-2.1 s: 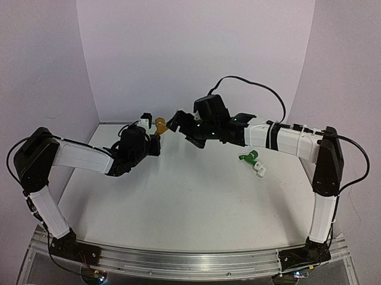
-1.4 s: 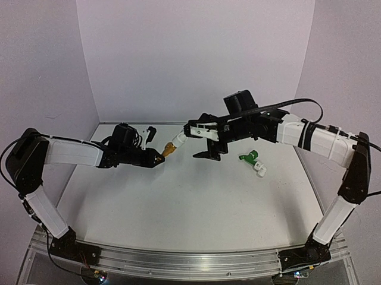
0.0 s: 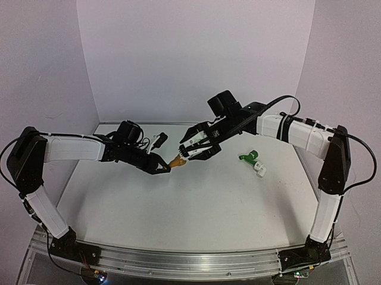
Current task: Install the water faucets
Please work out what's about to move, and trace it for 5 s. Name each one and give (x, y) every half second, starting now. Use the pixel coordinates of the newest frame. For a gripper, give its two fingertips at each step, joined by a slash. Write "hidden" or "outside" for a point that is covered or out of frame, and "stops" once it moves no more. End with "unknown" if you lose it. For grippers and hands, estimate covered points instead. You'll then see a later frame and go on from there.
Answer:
orange faucet: (175, 163) (174, 160) (168, 151) (164, 140) (160, 132) (157, 130) (155, 130) (166, 145) (169, 155) stops
white elbow pipe fitting: (190, 153) (189, 151) (184, 142) (180, 134) (176, 128) (172, 126) (170, 124) (178, 133) (182, 145) stops
left gripper: (170, 170)/(168, 166) (170, 168)/(168, 163) (164, 159)/(162, 154) (161, 149)/(158, 145) (157, 140)/(154, 137) (155, 139)/(151, 136) (153, 139)/(149, 137) (163, 153)/(161, 149) (164, 164)/(163, 160) stops
right gripper: (188, 159)/(180, 142) (185, 158)/(179, 146) (181, 151)/(177, 138) (174, 141)/(175, 130) (168, 129)/(174, 128) (168, 126)/(181, 133) (174, 122)/(190, 131) (190, 141)/(193, 116) (189, 150)/(189, 121) (182, 154)/(180, 132) (179, 150)/(178, 138)

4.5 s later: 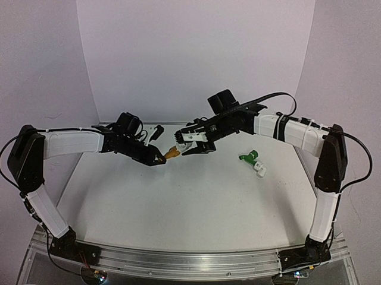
orange faucet: (170, 154) (169, 154) (160, 132) (160, 137) (164, 136) (165, 145) (167, 148) (167, 149) (167, 149) (164, 142) (161, 132)
white elbow pipe fitting: (185, 145) (184, 144) (174, 126) (177, 136) (181, 130) (181, 138) (183, 140) (184, 142) (183, 142) (181, 139) (179, 133)
left gripper: (166, 162)/(164, 157) (164, 162)/(163, 157) (155, 141)/(152, 137) (156, 143)/(152, 140) (161, 143)/(157, 140) (160, 154)/(157, 149) (162, 157)/(160, 152) (163, 159)/(160, 154) (161, 158)/(159, 153) (159, 150)/(157, 145) (159, 139)/(155, 136)
right gripper: (182, 154)/(180, 132) (179, 150)/(178, 138) (167, 122)/(172, 125) (174, 128)/(183, 137) (180, 120)/(195, 126) (190, 134)/(196, 109) (182, 156)/(182, 128) (182, 153)/(180, 131) (180, 150)/(178, 136) (176, 141)/(179, 134) (175, 126)/(184, 132)

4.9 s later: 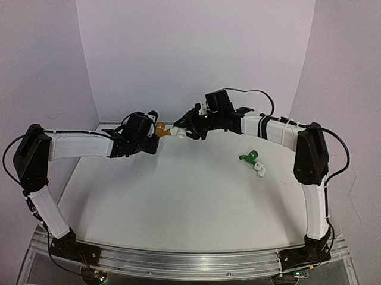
orange faucet: (161, 131) (163, 137) (165, 144) (167, 146) (168, 145) (167, 134) (167, 128) (168, 132) (170, 147) (173, 148) (173, 147)
white elbow pipe fitting: (179, 132) (180, 136) (181, 139) (183, 141) (184, 141) (183, 131) (183, 126) (184, 129) (186, 140) (189, 141) (189, 141)
left gripper: (158, 137)/(155, 135) (160, 145)/(157, 142) (161, 153)/(158, 149) (163, 156)/(160, 151) (163, 155)/(161, 150) (162, 143)/(159, 139) (163, 135)/(160, 132) (164, 139)/(161, 136) (165, 156)/(163, 151) (167, 157)/(165, 152) (168, 156)/(166, 151)
right gripper: (174, 124)/(183, 134) (181, 131)/(187, 125) (189, 139)/(192, 116) (185, 151)/(185, 121) (179, 150)/(180, 132) (174, 135)/(178, 128) (172, 124)/(182, 130) (179, 123)/(191, 128) (189, 139)/(190, 113) (186, 146)/(186, 127) (183, 149)/(183, 134)

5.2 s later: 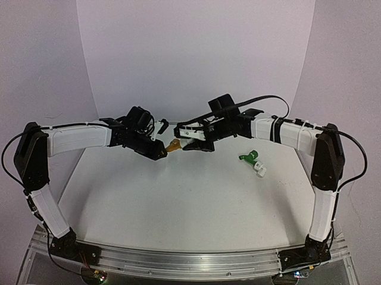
orange faucet: (173, 146) (166, 124) (169, 132) (172, 142) (174, 144) (174, 144) (171, 133) (169, 127) (166, 135) (167, 137) (173, 140)
white elbow pipe fitting: (188, 141) (183, 125) (185, 132) (187, 140) (189, 141) (189, 140) (187, 132) (186, 128) (184, 132) (184, 133) (189, 134)
left gripper: (167, 155)/(166, 150) (164, 131)/(160, 128) (165, 140)/(162, 136) (167, 149)/(165, 145) (169, 153)/(167, 148) (168, 152)/(166, 147) (166, 139)/(164, 135) (166, 133)/(163, 130) (163, 140)/(160, 137) (162, 143)/(160, 139) (167, 148)/(165, 143)
right gripper: (182, 149)/(182, 134) (174, 122)/(183, 129) (182, 125)/(190, 117) (190, 132)/(197, 109) (189, 152)/(189, 126) (184, 149)/(184, 133) (178, 134)/(183, 132) (178, 122)/(184, 134) (189, 115)/(205, 116) (190, 124)/(201, 121) (194, 145)/(200, 130)

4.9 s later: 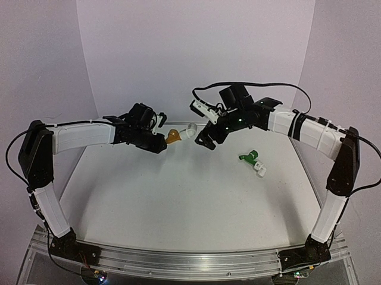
orange faucet: (172, 137) (175, 149) (176, 151) (174, 148) (169, 136) (167, 134) (161, 137) (171, 147) (172, 156) (173, 156) (171, 147)
white elbow pipe fitting: (189, 131) (192, 144) (193, 148) (192, 149) (187, 142) (186, 139) (179, 138) (187, 145) (189, 152) (189, 151) (188, 146)
left gripper: (167, 146)/(164, 141) (170, 157)/(168, 152) (172, 159)/(170, 154) (169, 154)/(167, 150) (162, 142)/(160, 138) (161, 141)/(159, 137) (156, 144)/(154, 140) (165, 155)/(163, 150) (166, 163)/(165, 158) (167, 163)/(166, 158) (165, 153)/(163, 149)
right gripper: (195, 141)/(203, 130) (187, 158)/(190, 129) (187, 157)/(188, 138) (184, 154)/(187, 142) (176, 138)/(184, 139) (179, 130)/(192, 142) (192, 121)/(205, 118) (191, 153)/(192, 125) (191, 159)/(188, 135) (186, 159)/(185, 142) (182, 150)/(184, 142)

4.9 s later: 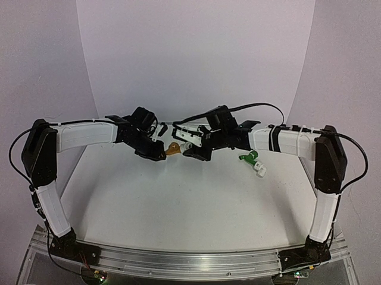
orange faucet: (172, 150) (166, 138) (159, 133) (163, 138) (169, 148) (172, 153) (170, 147) (166, 140) (164, 137) (168, 145) (173, 153)
white elbow pipe fitting: (188, 148) (186, 140) (178, 132) (181, 135) (186, 144) (190, 149) (187, 148) (184, 142) (183, 137) (186, 142) (190, 149)
left gripper: (166, 157)/(164, 152) (160, 144)/(158, 140) (154, 139)/(151, 135) (157, 146)/(155, 141) (163, 155)/(161, 150) (166, 159)/(164, 154) (163, 153)/(161, 148) (159, 146)/(157, 141) (158, 143)/(155, 139) (162, 151)/(159, 146) (166, 159)/(164, 154)
right gripper: (183, 154)/(185, 141) (179, 137)/(182, 142) (181, 127)/(190, 139) (194, 135)/(203, 116) (189, 149)/(193, 131) (185, 157)/(185, 141) (180, 152)/(184, 142) (177, 138)/(185, 142) (185, 125)/(197, 130) (190, 135)/(200, 119) (188, 153)/(192, 123)

